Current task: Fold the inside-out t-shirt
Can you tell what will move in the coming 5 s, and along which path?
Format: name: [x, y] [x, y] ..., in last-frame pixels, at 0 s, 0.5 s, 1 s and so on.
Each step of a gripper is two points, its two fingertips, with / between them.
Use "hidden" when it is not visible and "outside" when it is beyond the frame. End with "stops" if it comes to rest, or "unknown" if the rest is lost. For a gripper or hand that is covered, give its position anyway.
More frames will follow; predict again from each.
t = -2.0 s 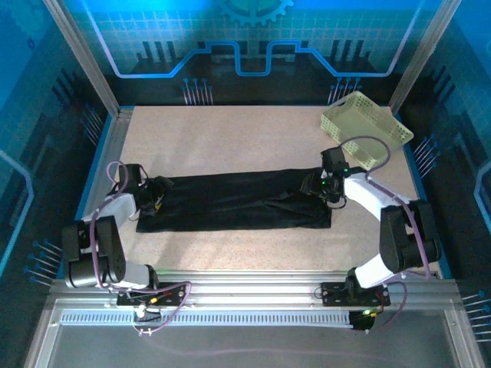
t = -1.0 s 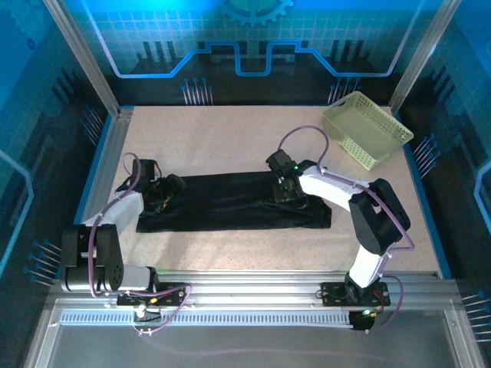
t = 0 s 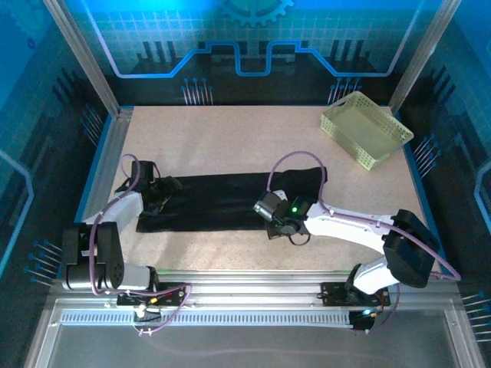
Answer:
robot's left gripper: [164, 202]/[177, 188] [163, 202]/[176, 188] [162, 202]/[175, 188] [162, 201]/[175, 187] [163, 192]/[176, 178] [161, 197]/[173, 182] [162, 191]/[176, 177] [161, 198]/[174, 184] stops
robot's right gripper: [278, 224]/[279, 224] [271, 219]/[283, 216] [296, 202]/[311, 201] [296, 222]/[308, 220] [287, 186]/[298, 187] [293, 185]/[305, 188] [308, 185]/[330, 190] [312, 197]/[336, 202] [313, 198]/[330, 203] [312, 198]/[321, 200] [313, 198]/[316, 198]

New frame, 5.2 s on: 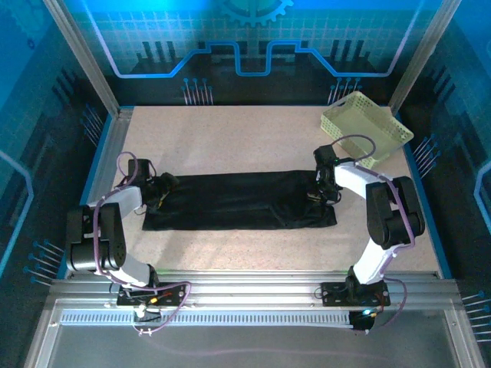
black t-shirt: [242, 201] [252, 202] [266, 200] [275, 195] [277, 195] [269, 198] [260, 201] [255, 204] [251, 205] stops
robot's left gripper: [162, 199]/[174, 184] [156, 198]/[169, 183] [158, 204]/[174, 191] [179, 209]/[195, 200] [206, 215]/[223, 209] [197, 216]/[212, 208] [199, 217]/[207, 212] stops
robot's right gripper: [313, 198]/[316, 198] [325, 196]/[327, 196] [339, 190]/[341, 190] [342, 172]/[344, 172] [330, 154]/[332, 153] [297, 166]/[298, 165] [268, 180]/[270, 180] [250, 191]/[251, 190] [234, 195]/[236, 194] [228, 200]/[229, 199] [220, 198]/[230, 195]

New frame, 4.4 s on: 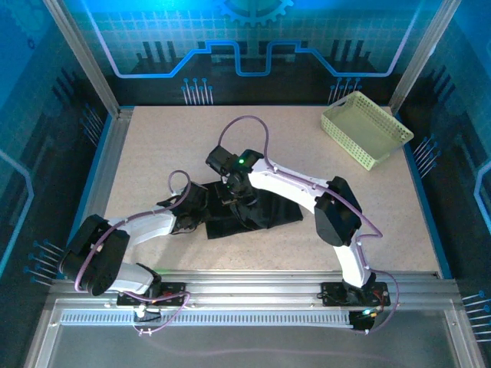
robot's left gripper: [200, 217]/[207, 213] [199, 220]/[207, 215] [193, 207]/[204, 202] [209, 186]/[221, 180] [207, 186]/[216, 181] [209, 184]/[213, 182] [208, 182]/[209, 181] [201, 184]/[204, 181] [211, 205]/[217, 203] [227, 183]/[232, 180] [221, 160]/[234, 157]
robot's right gripper: [229, 200]/[231, 199] [219, 200]/[229, 197] [255, 193]/[267, 190] [232, 208]/[247, 201] [226, 205]/[240, 197] [229, 201]/[233, 199] [229, 210]/[230, 209] [223, 226]/[232, 219] [266, 181]/[278, 178] [272, 214]/[284, 212] [270, 200]/[283, 198]

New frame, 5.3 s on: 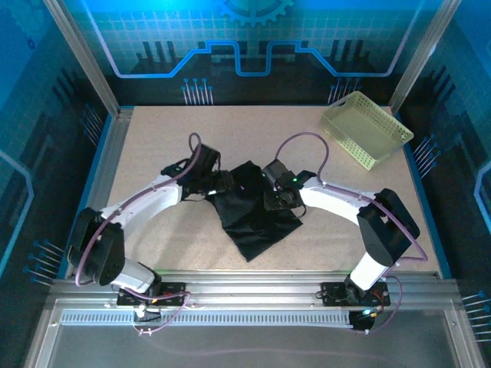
robot's left gripper: [215, 185]/[228, 182] [229, 184]/[239, 181] [221, 162]/[236, 162] [221, 175]/[234, 176] [225, 178]/[227, 178] [215, 175]/[215, 175] [199, 177]/[199, 177] [182, 181]/[191, 176] [207, 173]/[227, 175] [213, 170]/[225, 173] [206, 166]/[207, 166]
robot's right gripper: [271, 202]/[283, 201] [268, 232]/[280, 230] [278, 193]/[291, 193] [278, 185]/[291, 185] [266, 173]/[278, 173] [264, 170]/[270, 170] [263, 157]/[263, 157] [250, 152]/[254, 152] [250, 158]/[258, 158] [250, 157]/[258, 157] [249, 151]/[250, 151]

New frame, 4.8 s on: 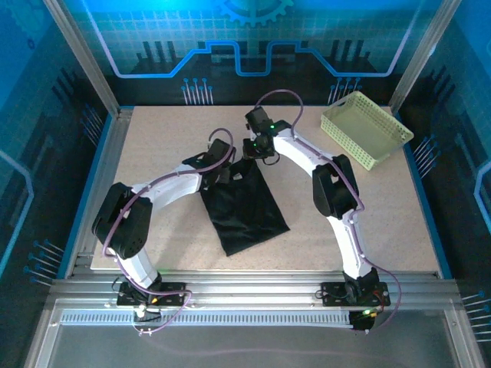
black t-shirt: [243, 206] [241, 204] [238, 203] [236, 202] [236, 202] [237, 201] [239, 198] stops
robot's left gripper: [215, 168]/[216, 169] [194, 164]/[194, 164] [183, 171]/[195, 168] [175, 187]/[191, 180] [190, 186]/[201, 179] [196, 182]/[199, 180] [203, 169]/[203, 168] [204, 178]/[205, 177] [190, 179]/[201, 171] [211, 206]/[224, 200] [207, 217]/[220, 212]
robot's right gripper: [247, 155]/[253, 154] [249, 150]/[249, 150] [241, 144]/[249, 143] [246, 164]/[256, 163] [241, 165]/[251, 164] [241, 166]/[244, 166] [247, 151]/[248, 151] [254, 158]/[254, 158] [247, 153]/[261, 151] [252, 187]/[265, 184] [265, 206]/[278, 207]

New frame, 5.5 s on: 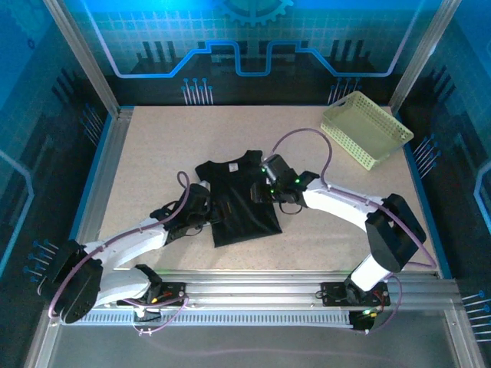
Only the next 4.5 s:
black t-shirt: [240, 198] [239, 198] [239, 197] [240, 196] [240, 196] [240, 196] [240, 196] [241, 196] [245, 194] [251, 187]
robot's left gripper: [213, 212]/[226, 208] [220, 229]/[233, 224] [209, 237]/[222, 233] [205, 205]/[219, 199] [193, 177]/[209, 166] [201, 177]/[213, 169] [206, 174]/[216, 168] [214, 170]/[219, 167] [215, 165]/[216, 165] [243, 171]/[244, 170]
robot's right gripper: [257, 193]/[270, 192] [240, 168]/[251, 168] [243, 160]/[254, 161] [251, 151]/[266, 150] [256, 155]/[272, 155] [253, 158]/[268, 157] [246, 160]/[261, 160] [249, 161]/[258, 161] [256, 159]/[257, 159] [261, 155]/[262, 155]

